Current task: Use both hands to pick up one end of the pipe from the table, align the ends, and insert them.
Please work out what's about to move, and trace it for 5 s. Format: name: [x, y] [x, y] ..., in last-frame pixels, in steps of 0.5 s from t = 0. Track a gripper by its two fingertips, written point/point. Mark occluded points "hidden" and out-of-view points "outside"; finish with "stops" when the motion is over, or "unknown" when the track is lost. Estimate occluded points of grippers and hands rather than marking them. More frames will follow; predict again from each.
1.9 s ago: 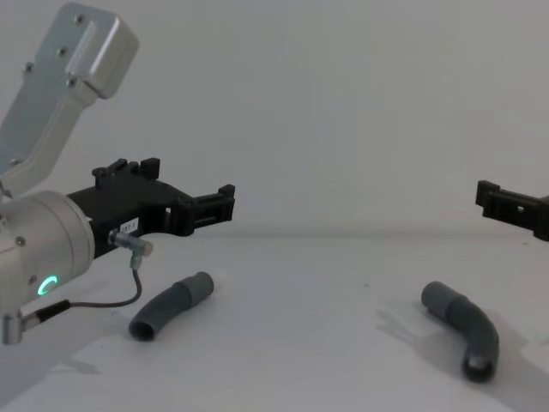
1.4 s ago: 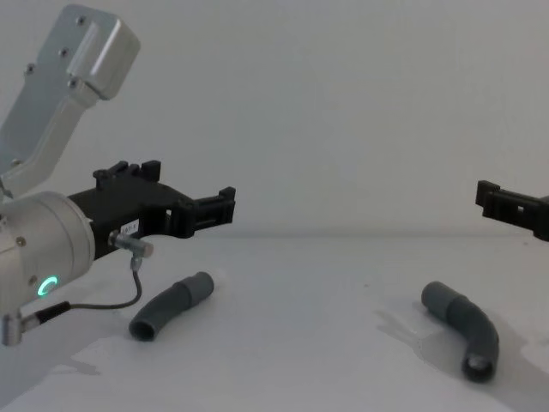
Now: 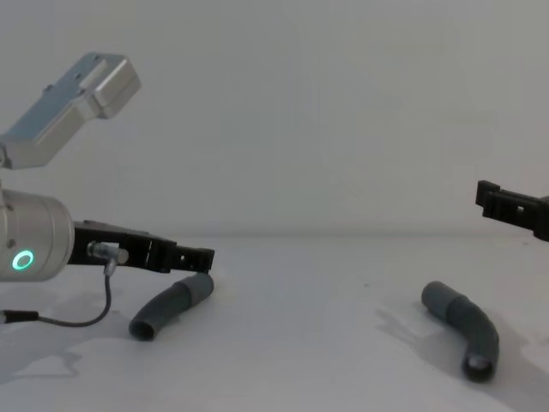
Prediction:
left gripper: [209, 261]/[142, 243] [201, 276]/[136, 257] [194, 290]/[131, 270] [205, 295]/[144, 276] [218, 301]/[158, 281] [223, 304]/[169, 285] [215, 302]/[184, 289] [210, 301]/[194, 292] stops
right gripper: [482, 194]/[547, 187] [482, 194]/[547, 187] [482, 194]/[547, 187] [482, 194]/[547, 187] [482, 194]/[547, 187] [482, 194]/[547, 187] [482, 194]/[547, 187] [479, 203]/[547, 195] [471, 226]/[547, 215] [456, 264]/[533, 254] [440, 294]/[514, 283]

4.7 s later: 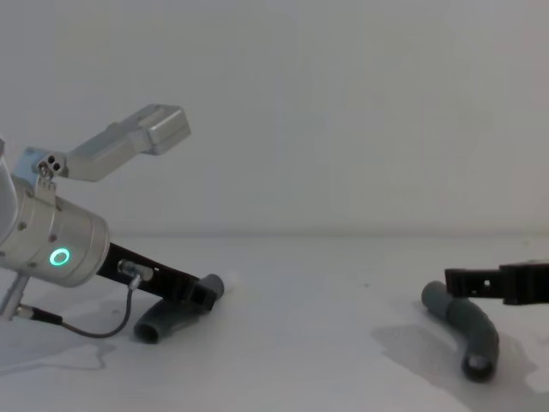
gray hose with white connector: [183, 305] [183, 305] [183, 305] [183, 305] [183, 305] [183, 305] [183, 303] [185, 283] [197, 236] [215, 202] [231, 187]
gray hose with wide cuff: [468, 324] [468, 324] [468, 324] [468, 324] [466, 324] [462, 324] [457, 324] [447, 300] [436, 251] [433, 228] [436, 223]
left gripper: [210, 301]/[194, 292] [210, 301]/[194, 292] [210, 301]/[194, 292] [210, 301]/[194, 292] [210, 301]/[194, 292] [210, 301]/[194, 292] [211, 300]/[195, 290] [213, 280]/[197, 271] [225, 236]/[208, 224] [242, 205]/[227, 189] [259, 193]/[246, 172]
right gripper: [449, 282]/[525, 272] [433, 302]/[506, 290] [424, 313]/[495, 300] [418, 322]/[488, 308] [423, 326]/[478, 314] [437, 326]/[465, 317] [440, 325]/[460, 316] [430, 303]/[451, 294] [418, 255]/[439, 247] [414, 232]/[433, 222] [417, 229]/[434, 215]

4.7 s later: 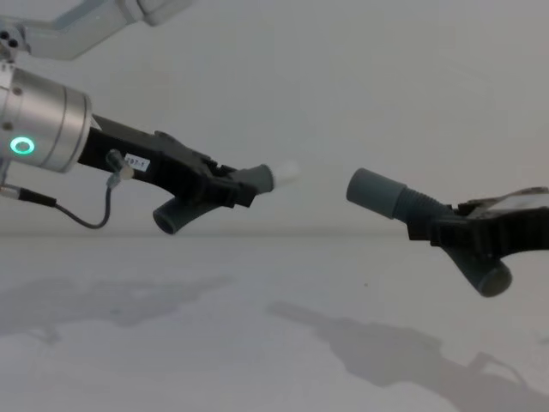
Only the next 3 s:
gray hose with white connector: [223, 192] [237, 184] [234, 188] [238, 192] [244, 196] [250, 200] [251, 202]
left gripper: [250, 197]/[235, 179] [265, 191]/[253, 168] [260, 198]/[256, 172] [264, 203]/[261, 176] [269, 207]/[266, 180] [274, 212]/[272, 184] [275, 215]/[274, 186]

